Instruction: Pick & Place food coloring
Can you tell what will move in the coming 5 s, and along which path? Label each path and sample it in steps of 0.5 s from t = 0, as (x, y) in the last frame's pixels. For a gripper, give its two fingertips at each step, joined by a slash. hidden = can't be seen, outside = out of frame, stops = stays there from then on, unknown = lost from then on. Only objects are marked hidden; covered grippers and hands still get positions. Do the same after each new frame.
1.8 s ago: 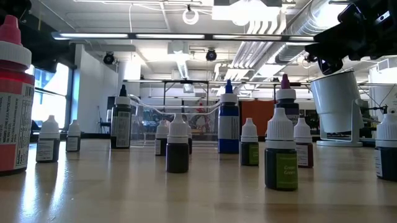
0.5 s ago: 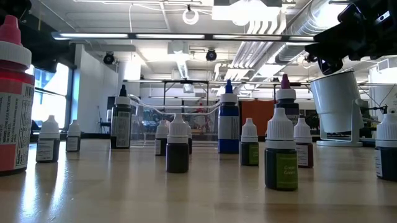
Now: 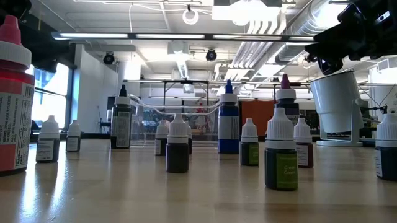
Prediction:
robot's left gripper: (64, 51)/(46, 42) (64, 51)/(46, 42) (65, 51)/(46, 42) (67, 37)/(49, 26) outside outside outside outside (84, 15)/(77, 4) (92, 21)/(91, 12) (111, 36)/(111, 28)

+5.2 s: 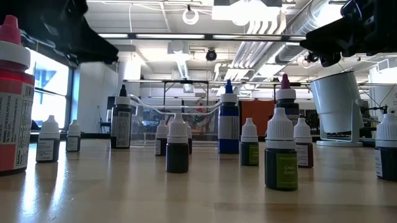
tall black food coloring bottle: (122, 119) (122, 119) (123, 119) (124, 118) (125, 117) (146, 92) (157, 91) (155, 102) (154, 112) (157, 113) (167, 112)
robot's left gripper: (118, 57)/(118, 51) (118, 86)/(119, 83) (122, 98)/(124, 96) (124, 103)/(127, 102) (126, 105)/(128, 104) (147, 60)/(149, 58) (155, 86)/(158, 85) (154, 107)/(158, 107) (154, 106)/(160, 106) (159, 103)/(164, 103) (164, 103)/(169, 103)
robot's right gripper: (306, 35)/(301, 41) (303, 33)/(299, 39) (298, 43)/(295, 49) stops

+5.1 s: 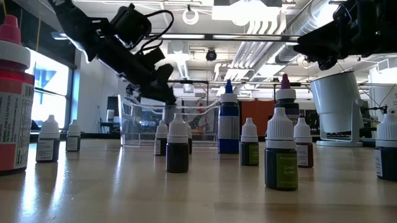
tall black food coloring bottle: (169, 111) (202, 114) (210, 118) stops
tall purple food coloring bottle: (286, 116) (286, 116) (286, 116) (286, 116) (286, 116) (286, 116) (286, 116) (285, 116) (284, 116) (283, 116) (272, 116)
robot's left gripper: (172, 101)/(176, 100) (203, 105)/(208, 105) (208, 113)/(214, 113) (209, 114)/(214, 114) (206, 110)/(215, 110) (197, 63)/(204, 59) (183, 41)/(188, 35) stops
robot's right gripper: (297, 41)/(294, 47) (297, 40)/(294, 46) (297, 40)/(294, 46) (297, 40)/(294, 46) (297, 39)/(294, 46) (298, 38)/(292, 46) (286, 49)/(274, 58) (277, 98)/(268, 104) (274, 99)/(265, 103) (267, 90)/(263, 96) (274, 83)/(262, 94)

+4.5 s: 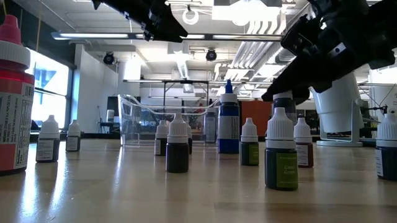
tall purple food coloring bottle: (283, 116) (272, 116) (268, 116) (269, 116) (269, 115) (268, 114) (253, 93) (217, 43) (216, 74) (217, 97) (213, 110)
tall blue food coloring bottle: (228, 120) (228, 120) (228, 120) (228, 120) (228, 120) (228, 120) (228, 120) (227, 121) (230, 139) stops
robot's left gripper: (183, 41)/(188, 36) (183, 41)/(187, 37) (183, 41)/(187, 37) (182, 43)/(186, 39) (182, 43)/(186, 39) (182, 42)/(186, 39) (183, 41)/(187, 37) (182, 37)/(186, 34) (178, 30)/(182, 26) stops
robot's right gripper: (267, 90)/(263, 96) (274, 83)/(262, 94) (269, 70)/(255, 81) (274, 77)/(261, 89) (274, 106)/(258, 114) (269, 94)/(254, 103) (255, 74)/(246, 83) (208, 26)/(207, 30) (206, 67)/(207, 68) (209, 80)/(210, 82) (208, 99)/(210, 99)

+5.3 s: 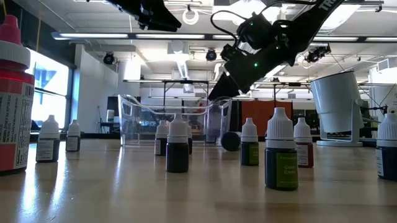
tall purple food coloring bottle: (215, 116) (195, 136) (195, 136) (195, 136) (195, 136) (195, 136) (195, 136) (195, 135) (195, 134) (198, 135) (198, 134)
clear plastic bin: (175, 121) (175, 121) (175, 121) (175, 121) (175, 121) (175, 121) (175, 121) (175, 120) (175, 114) (177, 113) (177, 121)
robot's left gripper: (177, 30)/(181, 27) (174, 38)/(177, 35) (173, 85)/(174, 84) (169, 121)/(169, 120) (173, 133)/(173, 131) (172, 133)/(172, 131) (173, 133)/(173, 132) (173, 139)/(172, 138) (169, 142)/(168, 142) (171, 140)/(171, 140) (171, 126)/(171, 126)
robot's right gripper: (208, 99)/(210, 100) (202, 76)/(204, 78) (219, 26)/(221, 29) (236, 59)/(238, 63) (231, 58)/(233, 62) stops

